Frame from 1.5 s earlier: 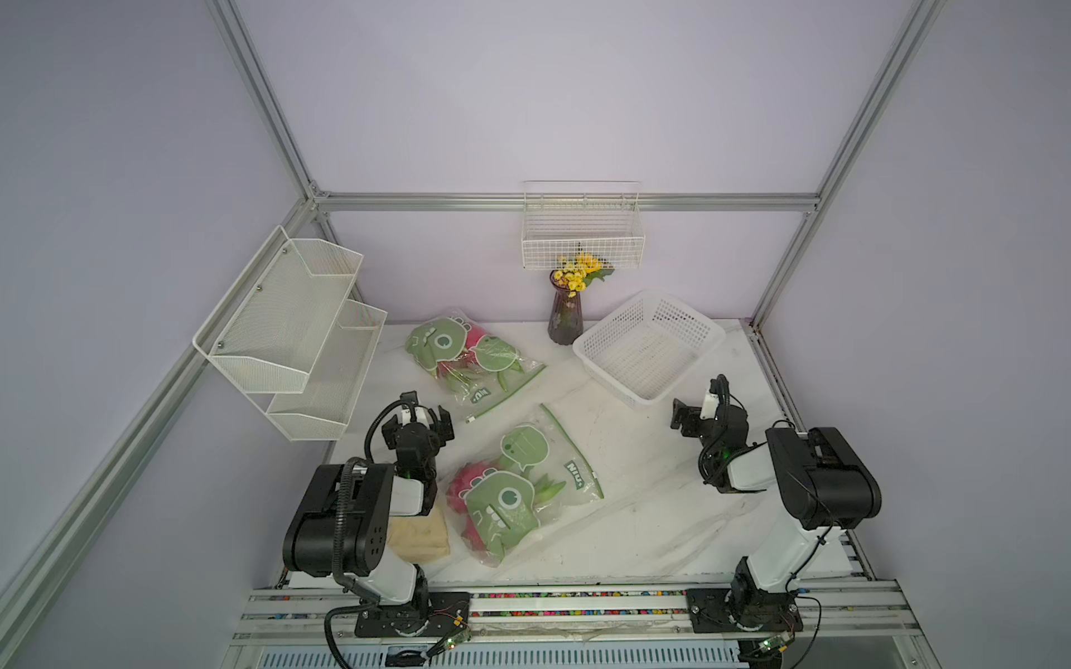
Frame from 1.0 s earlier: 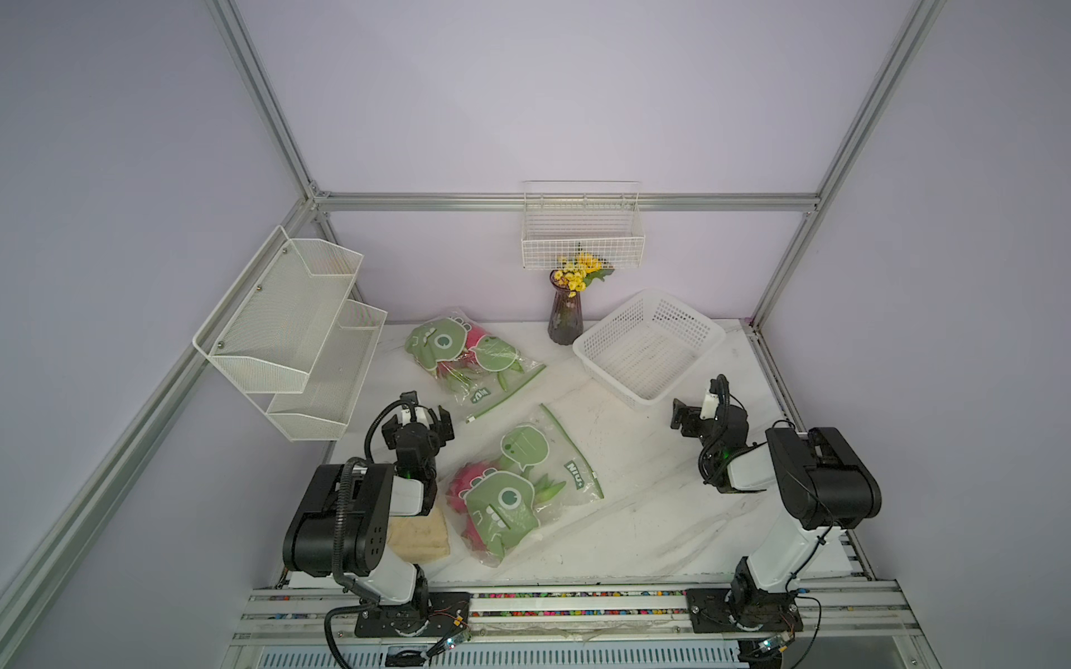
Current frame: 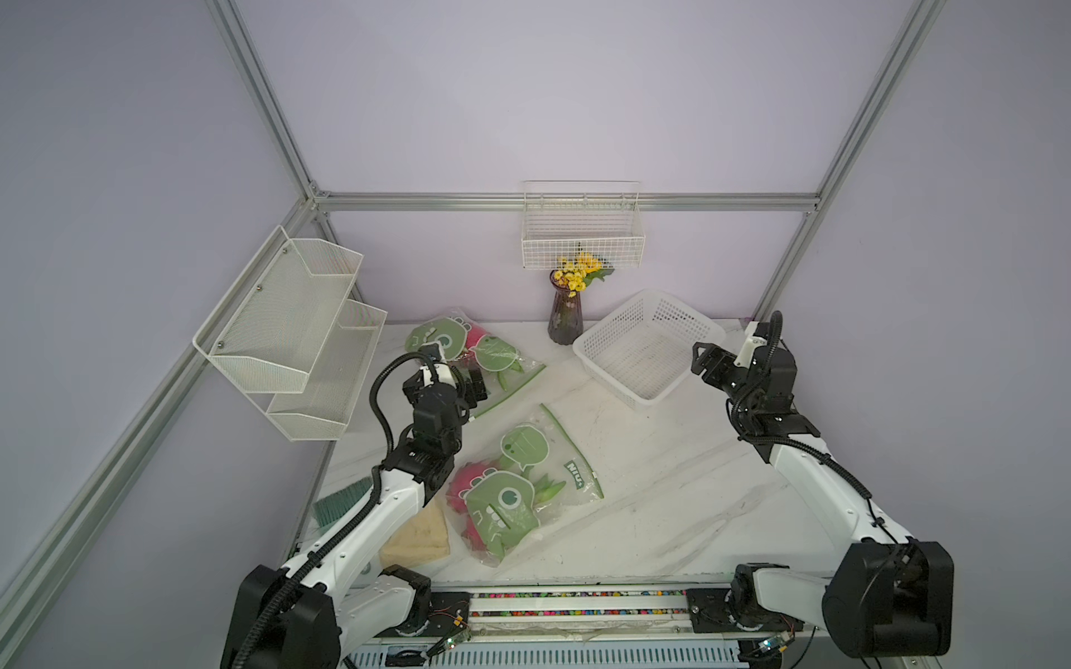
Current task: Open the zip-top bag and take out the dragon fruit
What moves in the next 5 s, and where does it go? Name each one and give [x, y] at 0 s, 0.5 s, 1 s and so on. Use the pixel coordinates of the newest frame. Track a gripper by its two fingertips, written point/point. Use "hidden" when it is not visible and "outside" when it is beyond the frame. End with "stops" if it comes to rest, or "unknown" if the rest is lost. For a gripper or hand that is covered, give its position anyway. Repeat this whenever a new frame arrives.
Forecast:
robot's left gripper: [425, 370]/[471, 362] [473, 391]/[514, 385] [475, 395]/[516, 389] [476, 393]/[518, 387] [478, 395]/[519, 391] [478, 396]/[520, 392] [475, 391]/[518, 388] [475, 394]/[517, 391] [478, 401]/[520, 399] stops
robot's right gripper: [697, 345]/[726, 359] [654, 373]/[681, 389] [662, 385]/[674, 391] [689, 389]/[697, 391] [691, 388]/[698, 388] [694, 378]/[714, 377] [658, 363]/[683, 364] [579, 457]/[602, 456] [573, 464]/[601, 464] [558, 459]/[585, 459] [561, 456]/[569, 457]

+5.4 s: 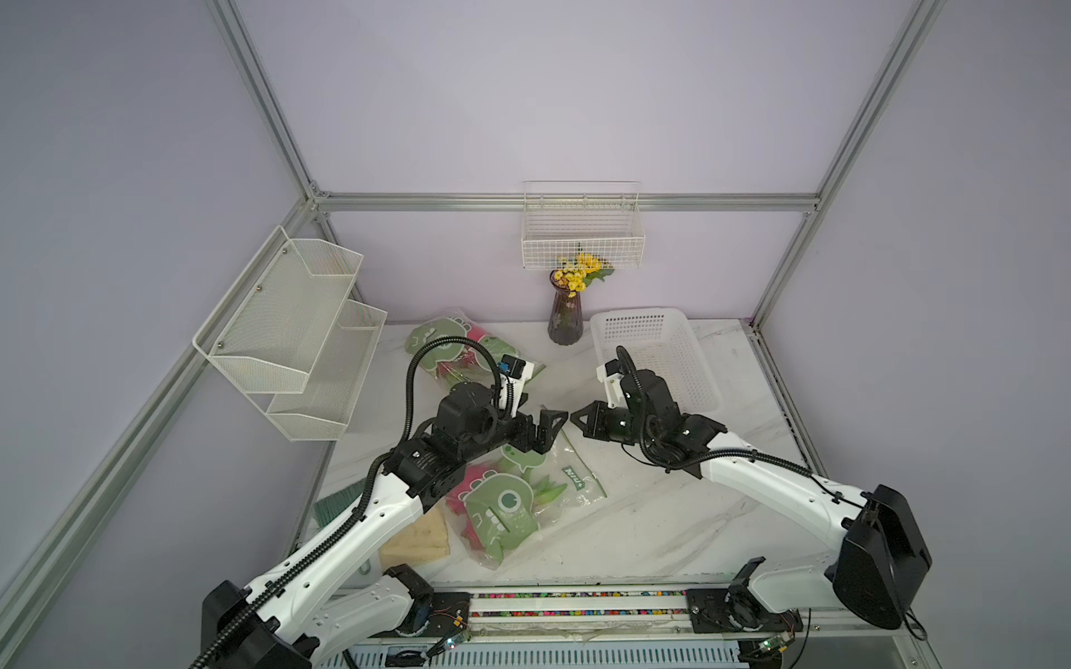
clear zip-top bag with green print: [520, 487] [520, 487] [520, 487] [519, 477] [537, 440] [569, 422] [572, 426] [565, 435] [561, 442] [562, 458] [566, 462]
pink dragon fruit with long green tips: [507, 517] [507, 517] [506, 517] [508, 508] [535, 470] [573, 449] [571, 454] [557, 461] [547, 463] [551, 480] [557, 485]
pink dragon fruit: [475, 487] [475, 487] [475, 487] [480, 481] [519, 453] [567, 439] [571, 444] [570, 451] [572, 458] [579, 475] [579, 473]
robot's left gripper: [528, 397]/[565, 414] [529, 414]/[565, 433] [528, 412]/[564, 431] [535, 412]/[570, 434] [555, 416]/[587, 454] [556, 408]/[592, 447] [559, 415]/[568, 422] [558, 411]/[559, 411] [564, 406]/[565, 407] [571, 420]/[571, 421] [572, 425]/[572, 426]
robot's right gripper: [571, 418]/[572, 418] [565, 436]/[587, 440] [556, 460]/[575, 463] [557, 442]/[559, 443] [547, 395]/[548, 396] [573, 382]/[574, 383] [576, 379]/[582, 389] [588, 361]/[609, 360] [576, 413]/[595, 375] [581, 409]/[591, 381] [583, 405]/[588, 390]

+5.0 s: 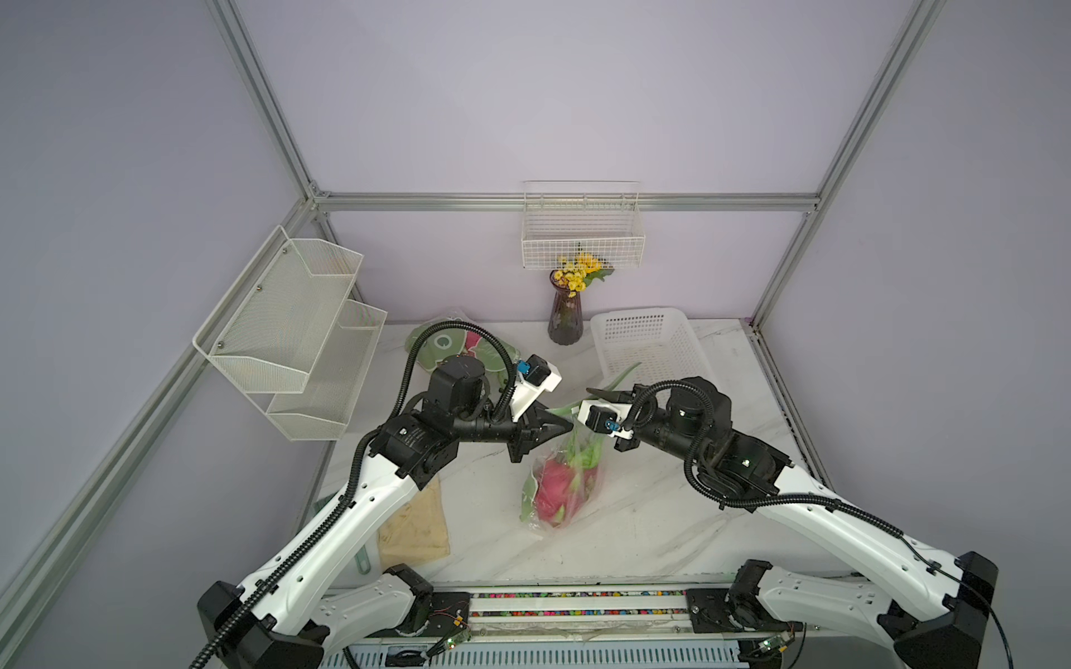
clear zip-top bag with green print: [566, 462] [569, 462] [565, 460] [561, 459] [563, 465] [565, 470] [561, 463] [557, 457] [557, 457] [549, 459] [528, 459]
pink dragon fruit with long green tips: [557, 485] [557, 485] [551, 481] [545, 477] [545, 484] [545, 490] [541, 481] [537, 473] [537, 474] [528, 477] [505, 478]
pink dragon fruit: [579, 473] [582, 473] [580, 473] [578, 472] [582, 483] [586, 492] [578, 482] [572, 475] [572, 476] [566, 479] [546, 481]
robot's left gripper: [572, 425]/[572, 426] [571, 413]/[576, 426] [556, 403]/[574, 448] [549, 391]/[567, 427] [566, 410]/[566, 411] [568, 413]/[569, 414] [568, 415]/[568, 416] [567, 415]/[567, 416] [567, 415]/[567, 416] [559, 411]/[559, 411] [525, 396]/[525, 397]
robot's right gripper: [583, 405]/[588, 390] [589, 401]/[589, 398] [593, 401]/[593, 398] [589, 415]/[589, 412] [588, 428]/[591, 410] [572, 410]/[575, 394] [567, 411]/[569, 396] [570, 415]/[573, 397] [570, 415]/[571, 404] [570, 409]/[571, 404] [590, 403]/[591, 398]

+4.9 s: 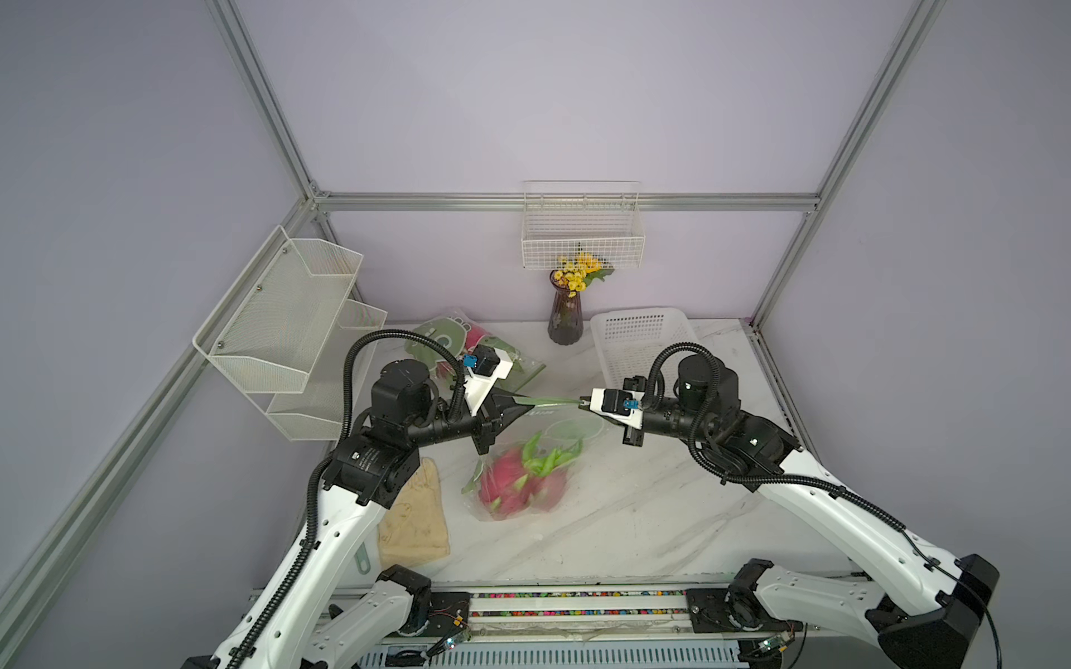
clear zip-top bag with green print: [529, 462] [526, 447] [528, 438] [544, 437] [559, 438] [565, 442] [563, 443] [547, 439] [510, 429] [499, 428] [501, 433]
pink dragon fruit with long green tips: [507, 480] [498, 470] [498, 463] [518, 462] [543, 464] [557, 465] [556, 466] [543, 458] [511, 435] stops
pink dragon fruit: [547, 483] [539, 473] [540, 466] [559, 464] [583, 462] [601, 462] [600, 462] [570, 459] [499, 451] [476, 453] [485, 457]
robot's left gripper: [532, 400]/[532, 401] [506, 390]/[506, 390] [495, 384]/[495, 384] [503, 391]/[503, 392] [525, 399]/[528, 402] [509, 375]/[530, 399] [538, 384]/[555, 410] [547, 399]/[548, 400] [512, 381]/[513, 381] [507, 386]/[507, 386] [526, 385]/[526, 385]
robot's right gripper: [583, 404]/[584, 399] [611, 399]/[613, 394] [619, 396]/[620, 391] [623, 390]/[625, 385] [612, 394]/[613, 389] [608, 393]/[609, 388] [602, 396]/[603, 392] [601, 393]/[602, 388] [603, 359]/[611, 347] [563, 362]/[568, 360] [519, 421]/[525, 419]

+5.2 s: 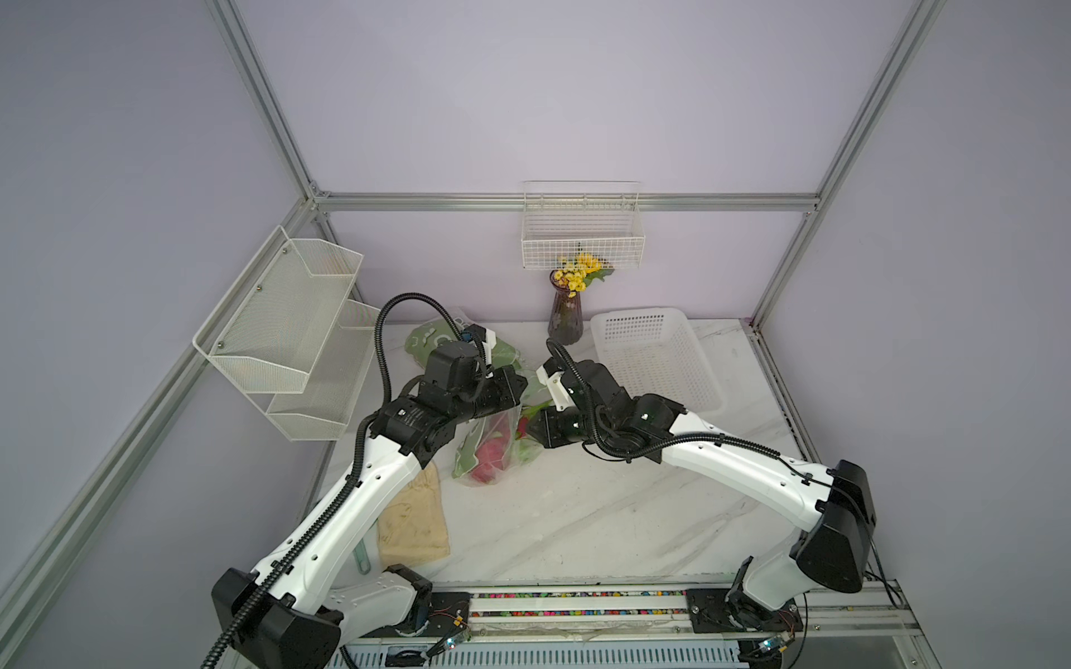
clear zip-top bag with green print: [502, 435] [506, 435] [507, 434] [506, 432] [504, 428] [504, 426] [506, 424] [514, 428] [521, 432] [541, 433] [551, 433]
pink dragon fruit with long green tips: [517, 430] [522, 432] [525, 435] [525, 437] [524, 435] [524, 433] [525, 430] [530, 433] [535, 436] [548, 423] [556, 416]
pink dragon fruit: [489, 458] [495, 458] [495, 458] [494, 455] [490, 449] [489, 444] [490, 441] [504, 446] [518, 452] [542, 451] [554, 454]
robot's right gripper: [524, 428]/[532, 427] [533, 436]/[550, 435] [533, 447]/[548, 447] [528, 455]/[543, 457] [519, 464]/[532, 467] [514, 463]/[521, 466] [516, 461]/[517, 462] [516, 445]/[518, 445] [528, 419]/[530, 420] [547, 392]/[549, 393] [555, 383]/[556, 383]

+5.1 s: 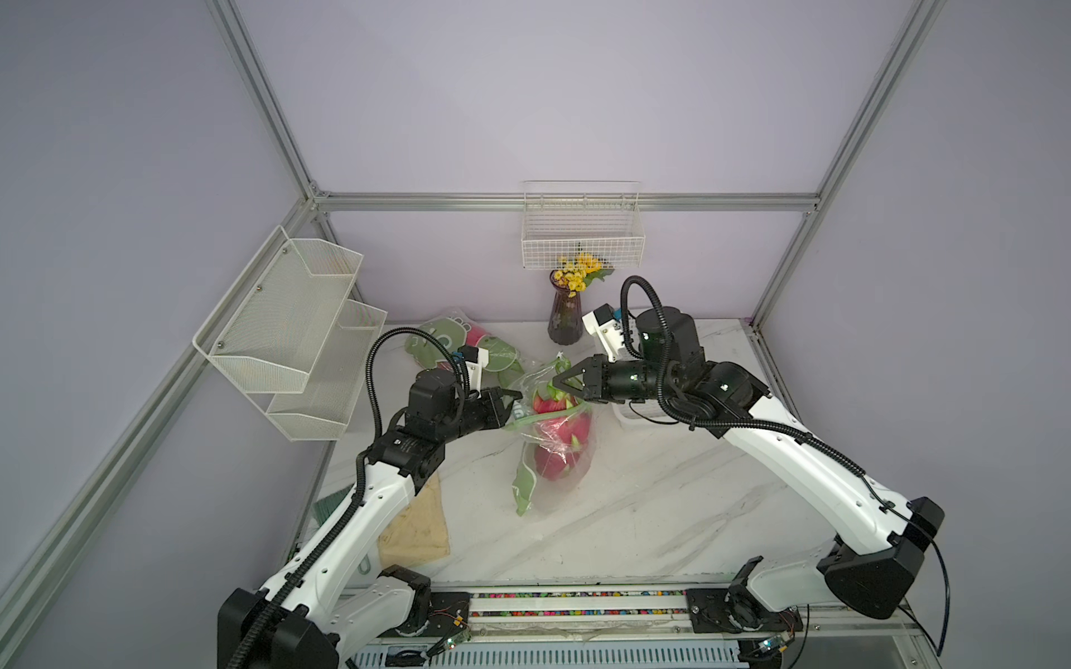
clear zip-top bag with green print: [552, 433] [558, 425] [552, 416] [562, 422] [549, 411] [541, 399] [548, 382] [534, 377] [541, 378] [545, 382] [557, 393]
pink dragon fruit with long green tips: [557, 415] [561, 401] [556, 388] [556, 374] [546, 368] [541, 364] [554, 365] [543, 362] [545, 363] [542, 361] [542, 351]
pink dragon fruit: [556, 455] [562, 447] [554, 433] [581, 436] [560, 407] [548, 386] [558, 402] [533, 408] [552, 405] [564, 416] [586, 420]
robot's left gripper: [521, 396]/[521, 396] [524, 392]/[530, 391] [520, 384]/[521, 384] [523, 396]/[524, 395] [518, 385]/[532, 386] [495, 379]/[524, 394] [509, 411]/[541, 430] [504, 417]/[537, 429] [512, 403]/[546, 419] [534, 406]/[537, 408] [537, 407]/[537, 408]
robot's right gripper: [555, 381]/[556, 381] [554, 365]/[556, 365] [562, 352]/[563, 352] [557, 336]/[558, 337] [555, 335]/[556, 336] [552, 335]/[553, 335] [553, 333]/[554, 333] [552, 334]/[553, 335] [551, 337]/[552, 337] [550, 337]/[551, 337] [550, 315]/[551, 316]

